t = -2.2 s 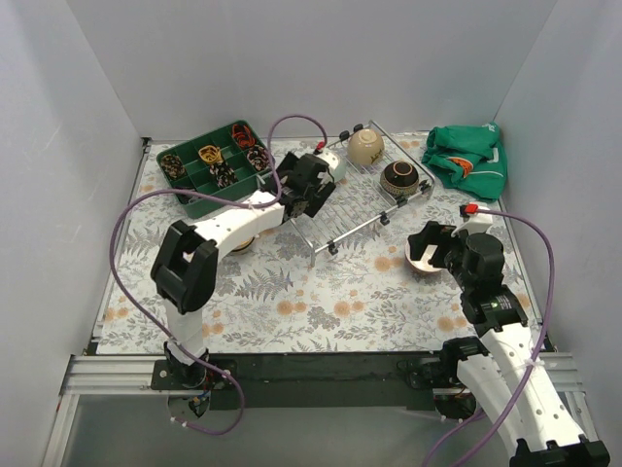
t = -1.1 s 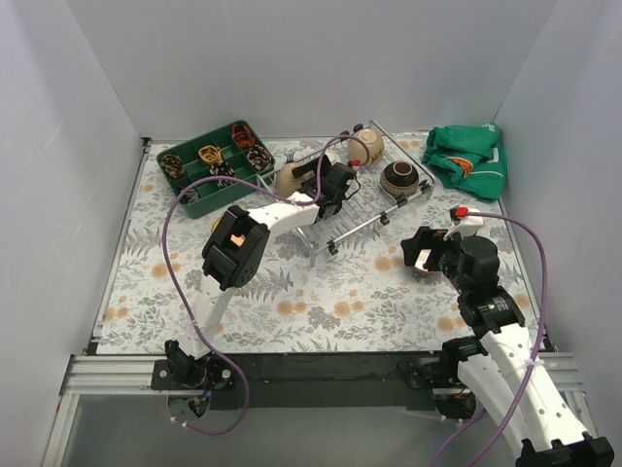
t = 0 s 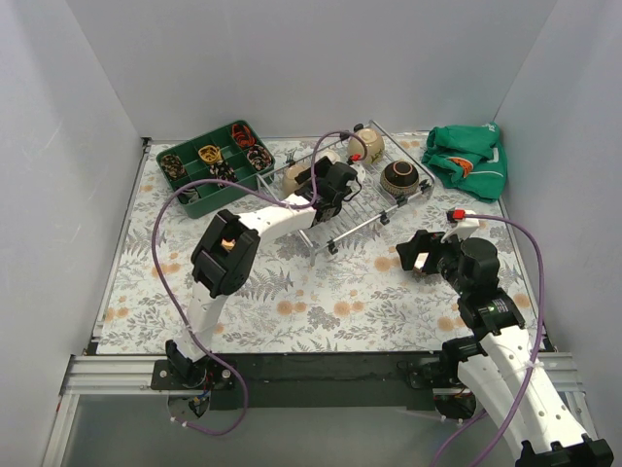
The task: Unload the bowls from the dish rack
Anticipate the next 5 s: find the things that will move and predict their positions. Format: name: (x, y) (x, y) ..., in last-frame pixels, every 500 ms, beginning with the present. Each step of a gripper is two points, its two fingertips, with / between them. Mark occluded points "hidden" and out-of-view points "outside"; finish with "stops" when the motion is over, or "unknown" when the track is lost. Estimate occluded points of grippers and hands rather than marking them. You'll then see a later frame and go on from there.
small tan bowl with cream interior: (296, 180) hidden (302, 191) (314, 203) (317, 199) (336, 203) (377, 222) (424, 248) (431, 253) stops
robot's left gripper: (301, 174)/(315, 192) (300, 175)/(320, 188) (293, 173)/(318, 174) (300, 195)/(322, 188) (306, 193)/(323, 183) (298, 196)/(317, 187) (230, 179)/(268, 179) (214, 206)/(252, 205) stops
robot's right gripper: (397, 245)/(427, 242) (382, 243)/(406, 237) (362, 237)/(380, 228) (332, 219)/(346, 204) (311, 209)/(316, 200) (311, 211)/(312, 211) (367, 236)/(367, 236) (412, 246)/(413, 246) (405, 249)/(420, 248) (398, 246)/(413, 246) (392, 252)/(405, 252)

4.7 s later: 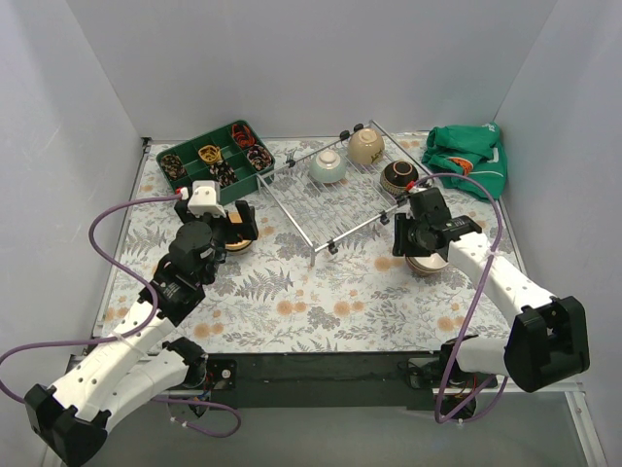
robot's right gripper: (393, 251)/(406, 251) (383, 230)/(400, 228) (378, 190)/(405, 183) (378, 182)/(402, 168) (384, 184)/(405, 167) (383, 185)/(403, 166) (383, 186)/(401, 167) (384, 185)/(400, 169) (383, 188)/(397, 172) (382, 186)/(388, 178) (380, 192)/(392, 179)

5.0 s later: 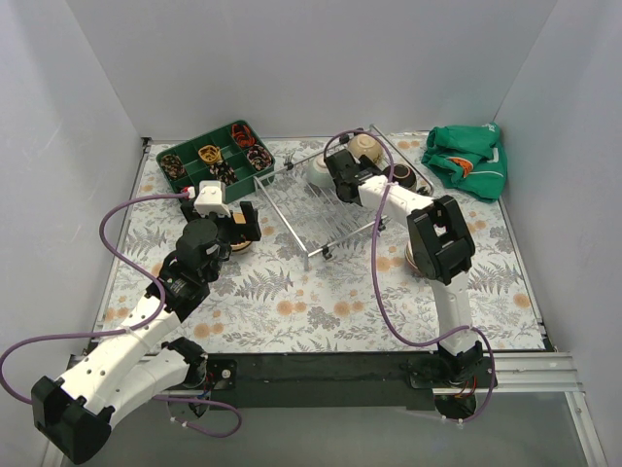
dark patterned bowl: (399, 179) (399, 179) (399, 179) (400, 178) (400, 178) (400, 178) (402, 178) (403, 178) (402, 174) (399, 180) (382, 183)

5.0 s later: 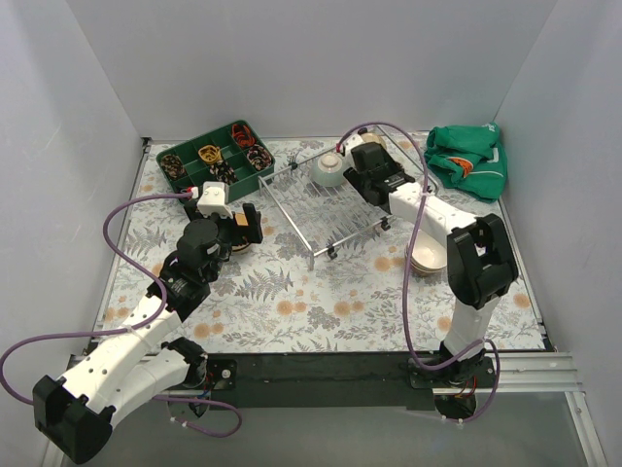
dark patterned bowl: (381, 183) (359, 194) (337, 204) (315, 215) (301, 224) (296, 234) (272, 252) (268, 266) stops
robot's left gripper: (221, 210)/(259, 211) (229, 209)/(266, 214) (249, 211)/(282, 219) (269, 214)/(295, 224) (284, 223)/(293, 226) (283, 228)/(285, 228) (250, 255)/(253, 254) (248, 271)/(251, 271) (248, 272)/(254, 271) (236, 264)/(261, 258) (226, 224)/(263, 223)
robot's right gripper: (373, 185)/(393, 170) (348, 181)/(372, 172) (331, 205)/(351, 201) (320, 214)/(330, 212) (312, 220)/(317, 217) (312, 231)/(317, 227) (334, 232)/(352, 226) (351, 239)/(374, 231) (357, 240)/(381, 232) (360, 240)/(389, 231) (351, 218)/(381, 214)

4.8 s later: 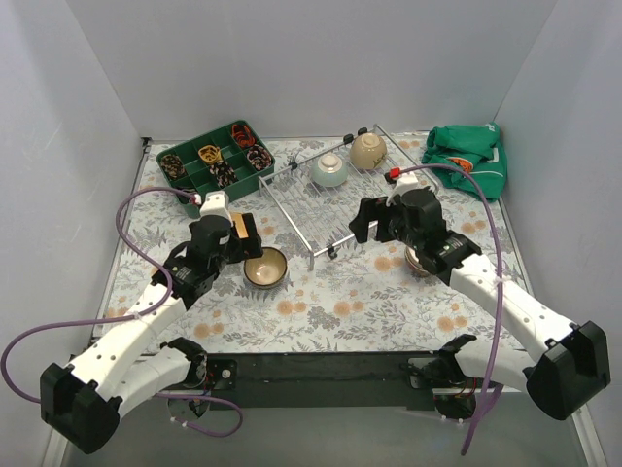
robot's left gripper: (225, 243)/(260, 238) (244, 193)/(280, 198) (300, 166)/(327, 187) (317, 164)/(333, 190) (323, 157)/(337, 181) (324, 173)/(331, 184) (311, 181)/(324, 194) (265, 170)/(302, 179) (231, 211)/(268, 213) (225, 204)/(263, 205) (226, 204)/(263, 204)
robot's right gripper: (351, 223)/(380, 217) (376, 215)/(407, 216) (394, 233)/(427, 233) (386, 245)/(417, 243) (384, 249)/(414, 245) (383, 248)/(413, 244) (381, 248)/(411, 243) (360, 202)/(388, 204) (341, 158)/(363, 173) (337, 158)/(356, 173) (337, 155)/(352, 172)

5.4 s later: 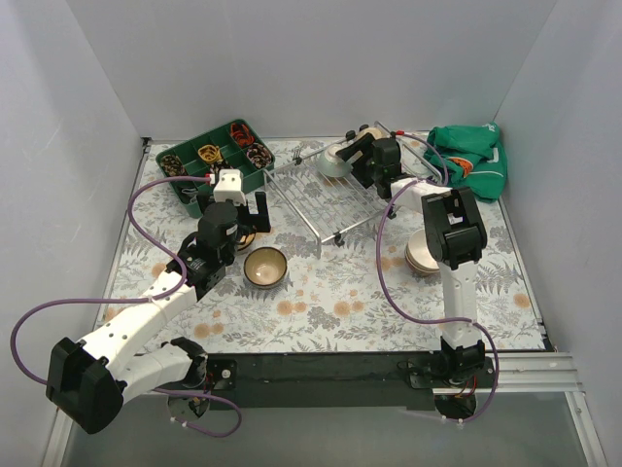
pale green bowl: (334, 161) (334, 161) (334, 163) (337, 172) (344, 182) (347, 189) hidden hidden (338, 265) (321, 266) (318, 265)
robot's left gripper: (227, 204)/(264, 204) (228, 204)/(266, 205) (229, 204)/(266, 205) (229, 205)/(266, 207) (229, 205)/(267, 207) (229, 205)/(266, 207) (231, 205)/(269, 207) (253, 215)/(287, 216) (266, 245)/(296, 243) (277, 258)/(305, 251) (286, 264)/(306, 260)
robot's right gripper: (338, 153)/(352, 171) (341, 153)/(351, 169) (342, 155)/(352, 170) (343, 159)/(356, 171) (345, 172)/(365, 173) (347, 186)/(370, 175) (348, 230)/(369, 210) (341, 264)/(355, 240) (325, 285)/(329, 264) (311, 287)/(309, 274) (310, 287)/(304, 278)

